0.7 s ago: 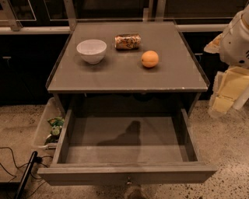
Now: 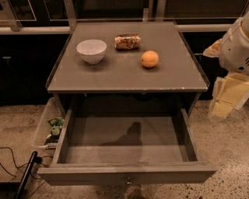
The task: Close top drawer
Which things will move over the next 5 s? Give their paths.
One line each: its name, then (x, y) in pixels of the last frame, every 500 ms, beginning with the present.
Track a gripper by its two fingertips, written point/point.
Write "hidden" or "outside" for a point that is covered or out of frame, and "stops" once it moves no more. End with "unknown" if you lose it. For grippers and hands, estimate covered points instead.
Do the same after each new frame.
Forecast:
gray wooden drawer: (127, 141) (127, 141) (127, 141) (127, 141) (127, 141) (127, 141) (127, 141) (127, 141) (127, 137) (127, 129) (126, 119)
robot gripper with yellow fingers: (204, 54)/(215, 119) (195, 101)/(203, 138) (191, 139)/(195, 156) (188, 164)/(190, 169) (183, 171)/(184, 177) (172, 182)/(174, 189) (170, 181)/(172, 188) (170, 181)/(172, 189) (170, 172)/(176, 194) (170, 157)/(179, 190) (168, 143)/(174, 163)

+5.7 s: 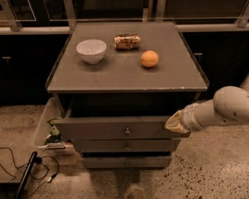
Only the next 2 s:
gray wooden drawer: (126, 107) (126, 106) (126, 106) (126, 104) (126, 99)
robot gripper with yellow fingers: (166, 124)/(166, 127) (165, 124)/(165, 127) (166, 124)/(165, 128) (167, 117)/(165, 139) (172, 104)/(168, 148)

